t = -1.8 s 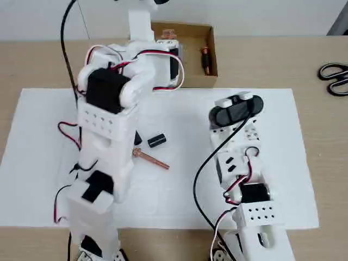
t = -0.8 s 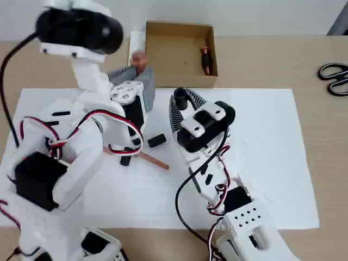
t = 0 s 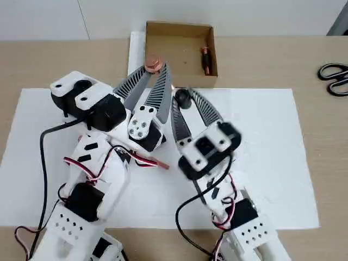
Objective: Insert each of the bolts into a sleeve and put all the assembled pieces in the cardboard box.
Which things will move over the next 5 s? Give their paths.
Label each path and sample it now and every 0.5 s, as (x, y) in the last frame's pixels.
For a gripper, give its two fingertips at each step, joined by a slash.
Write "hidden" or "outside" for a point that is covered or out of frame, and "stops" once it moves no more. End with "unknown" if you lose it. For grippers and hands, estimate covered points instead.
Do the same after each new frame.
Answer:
copper-colored bolt: (162, 74) (160, 79) (174, 94) (180, 102) (182, 108) (184, 114) (192, 118) (206, 94) (209, 59) hidden hidden
black sleeve: (183, 98) (176, 117) (183, 116) (183, 116) (183, 116) (183, 116) (191, 116) (203, 116) hidden hidden hidden
left gripper: (146, 66)/(165, 64) (145, 71)/(163, 69) (160, 85)/(179, 85) (167, 92)/(185, 94) (170, 97)/(187, 101) (169, 97)/(191, 106) (134, 84)/(166, 98) (93, 89)/(105, 94) (80, 99)/(84, 100) stops
right gripper: (175, 98)/(190, 90) (167, 121)/(181, 109) (174, 116)/(188, 105) (175, 116)/(188, 106) (175, 116)/(189, 106) (175, 116)/(189, 106) (183, 115)/(197, 106) (199, 93)/(212, 87) (195, 59)/(207, 54) (171, 49)/(183, 45) (163, 59)/(174, 54)

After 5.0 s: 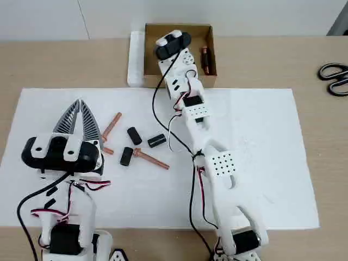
black sleeve: (134, 136) (134, 136) (134, 136) (134, 136) hidden hidden hidden hidden hidden (145, 67) hidden
left gripper: (78, 99)/(82, 100) (78, 99)/(82, 100) (78, 99)/(82, 100) (57, 109)/(61, 109) (40, 120)/(45, 120) (35, 129)/(41, 129) (30, 139)/(37, 138) (30, 138)/(37, 138) (45, 133)/(51, 132) (47, 121)/(52, 121) (53, 123)/(60, 123)
right gripper: (163, 59)/(174, 54) (159, 61)/(180, 51) (163, 59)/(186, 50) (151, 81)/(171, 71) (137, 104)/(156, 93) (132, 121)/(149, 112) (126, 139)/(142, 130) (128, 136)/(140, 130) (131, 113)/(141, 107) (137, 83)/(149, 76) (155, 74)/(167, 69)

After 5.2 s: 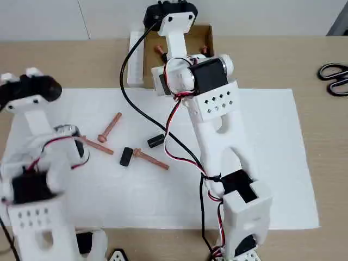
copper-colored bolt: (95, 145) (95, 145) (95, 145) (95, 145) (95, 145) (95, 145) (95, 145) (95, 145) (95, 145) (97, 140) (107, 114)
left gripper: (61, 128)/(70, 127) (87, 124)/(101, 115) (86, 133)/(102, 121) (86, 142)/(102, 128) (85, 151)/(103, 134) (86, 152)/(102, 136) (86, 153)/(101, 139) (78, 153)/(92, 136) (78, 149)/(93, 133) (86, 146)/(99, 133) (96, 112)/(109, 103)
right gripper: (164, 75)/(176, 72) (177, 90)/(190, 86) (180, 102)/(192, 98) (182, 113)/(194, 109) (184, 125)/(197, 121) (185, 127)/(197, 123) (185, 130)/(197, 126) (185, 130)/(197, 126) (185, 130)/(197, 126) (185, 129)/(198, 125) (187, 123)/(200, 118)

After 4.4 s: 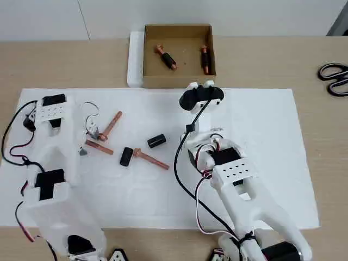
copper-colored bolt: (95, 145) (105, 119) (115, 93) (136, 76) (169, 79) (182, 99) (179, 96) (180, 103) (185, 110) (187, 118) (198, 118)
black sleeve: (191, 128) (193, 122) (195, 117) (198, 115) (199, 119) (188, 128) (188, 122) (188, 122) (189, 123) (188, 123) (198, 118)
left gripper: (84, 153)/(97, 139) (94, 119)/(107, 109) (104, 84)/(116, 78) (125, 63)/(138, 60) (158, 66)/(174, 64) (170, 85)/(187, 85) (166, 81)/(183, 81) (167, 90)/(184, 89) (173, 93)/(190, 96) (168, 81)/(198, 93) (145, 83)/(175, 97)
right gripper: (185, 130)/(197, 126) (187, 124)/(200, 120) (188, 118)/(202, 113) (191, 116)/(205, 110) (191, 120)/(205, 114) (180, 129)/(194, 121) (181, 125)/(194, 116) (181, 125)/(194, 116) (182, 126)/(195, 116) (181, 126)/(195, 117) (190, 121)/(204, 114)

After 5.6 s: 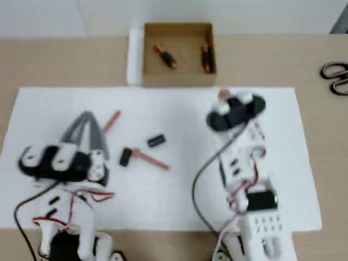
copper-colored bolt: (226, 105) hidden hidden hidden hidden hidden hidden hidden hidden hidden (195, 60)
black sleeve: (227, 103) hidden hidden hidden hidden hidden hidden hidden hidden hidden (195, 61)
left gripper: (85, 112)/(90, 113) (78, 113)/(82, 114) (74, 114)/(78, 114) (75, 114)/(79, 114) (75, 114)/(79, 114) (75, 114)/(79, 114) (76, 116)/(80, 116) (77, 117)/(81, 118) stops
right gripper: (219, 107)/(233, 102) (210, 65)/(223, 61) (200, 44)/(212, 41) (189, 57)/(204, 54) (183, 57)/(203, 52) (187, 60)/(208, 55) (183, 68)/(204, 62) (176, 78)/(196, 70) (169, 90)/(190, 82) (163, 106)/(184, 101) (156, 122)/(178, 121)

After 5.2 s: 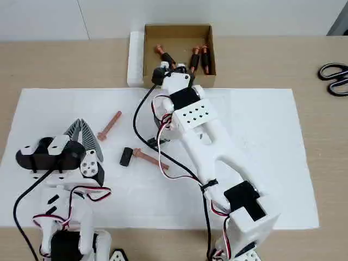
black sleeve: (157, 141) (157, 141) hidden (157, 141) (158, 140) (160, 138) (170, 143) hidden hidden (188, 129) (189, 158)
copper-colored bolt: (151, 158) (151, 158) (151, 158) (151, 158) (150, 156) (150, 151) (153, 153) stops
copper-colored bolt: (110, 126) (110, 126) (110, 126) (110, 126) (110, 123) (110, 119) (115, 119) stops
black sleeve: (126, 157) (126, 157) (126, 157) (126, 157) (126, 154) (126, 148) (129, 150) stops
left gripper: (78, 119)/(82, 119) (78, 119)/(82, 119) (78, 119)/(82, 119) (78, 119)/(82, 119) (78, 119)/(82, 119) (78, 119)/(82, 119) (78, 119)/(82, 119) (78, 119)/(82, 119) (76, 126)/(80, 125) (88, 146)/(92, 146) (92, 142)/(97, 143)
right gripper: (154, 128)/(176, 128) (138, 137)/(163, 142) (138, 139)/(162, 150) (140, 138)/(161, 150) (147, 136)/(162, 148) (157, 133)/(164, 145) (165, 137)/(173, 148) (166, 120)/(176, 126) (170, 128)/(182, 126) (182, 133)/(195, 126) (185, 163)/(196, 153)

